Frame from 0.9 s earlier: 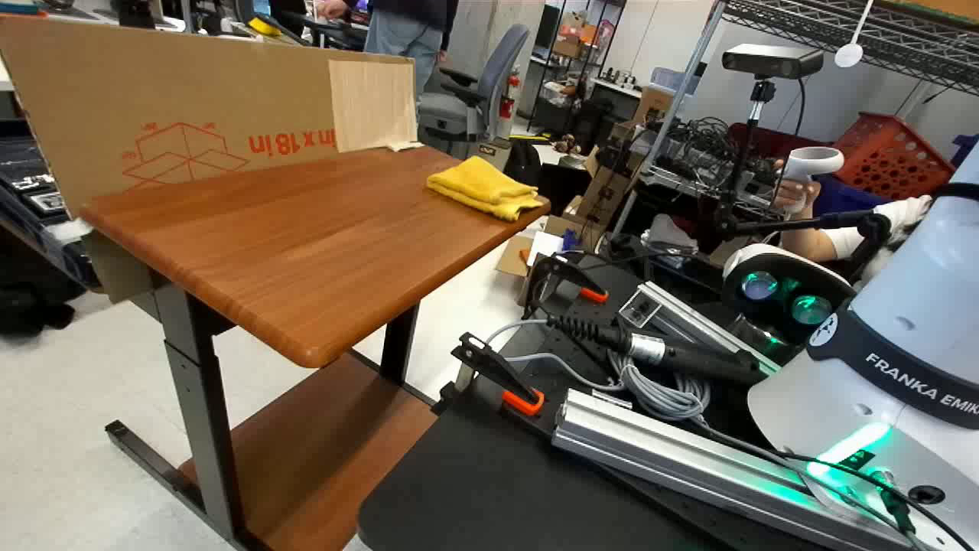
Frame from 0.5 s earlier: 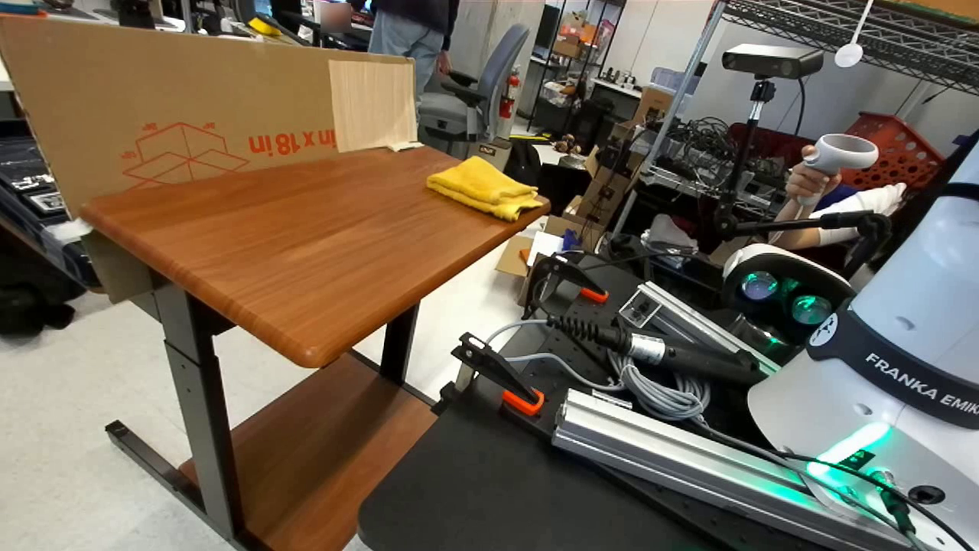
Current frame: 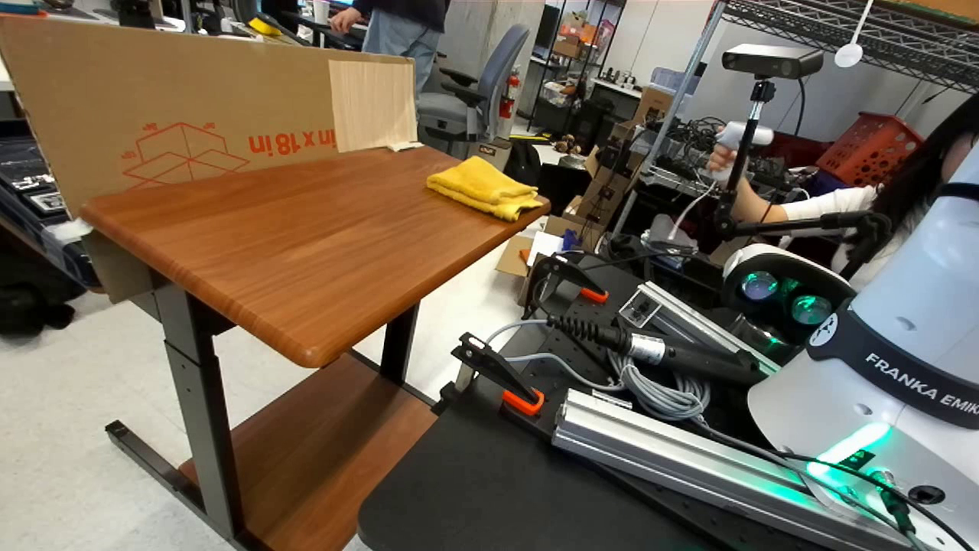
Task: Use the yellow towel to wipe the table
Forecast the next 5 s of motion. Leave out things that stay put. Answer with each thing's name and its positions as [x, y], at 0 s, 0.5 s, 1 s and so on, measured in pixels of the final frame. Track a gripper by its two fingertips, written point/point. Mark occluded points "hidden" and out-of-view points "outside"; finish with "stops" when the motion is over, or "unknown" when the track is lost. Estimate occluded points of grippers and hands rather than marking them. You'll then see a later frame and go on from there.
yellow towel: [485, 188] [485, 188] [485, 188] [485, 188] [486, 188] [488, 188] [485, 186] [455, 168] [399, 167] [338, 183] [330, 220]
gripper: outside outside [529, 37]/[481, 13] [504, 75]/[453, 58] [498, 169]/[453, 164] [503, 189]/[459, 186] [497, 190]/[454, 184] [466, 182]/[430, 165] [402, 173]/[365, 151] [348, 195]/[296, 170] [355, 230]/[288, 208]

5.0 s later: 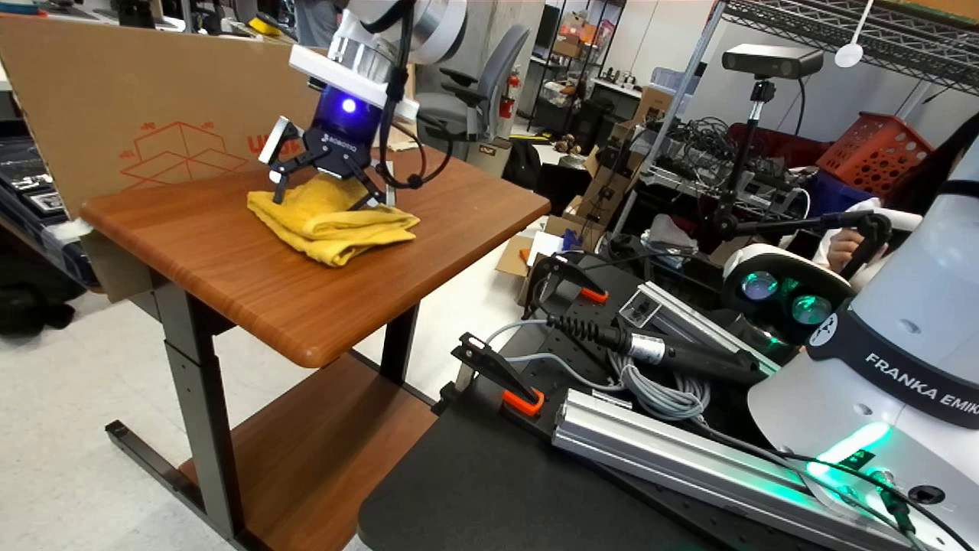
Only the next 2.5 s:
yellow towel: [330, 220] [413, 229] [475, 194] [458, 185] [380, 200] [331, 210]
gripper: [355, 230]/[288, 208] [430, 240]/[370, 225] [486, 205]/[444, 189] [466, 196]/[425, 178] [388, 213]/[332, 192] [304, 184]/[234, 140]

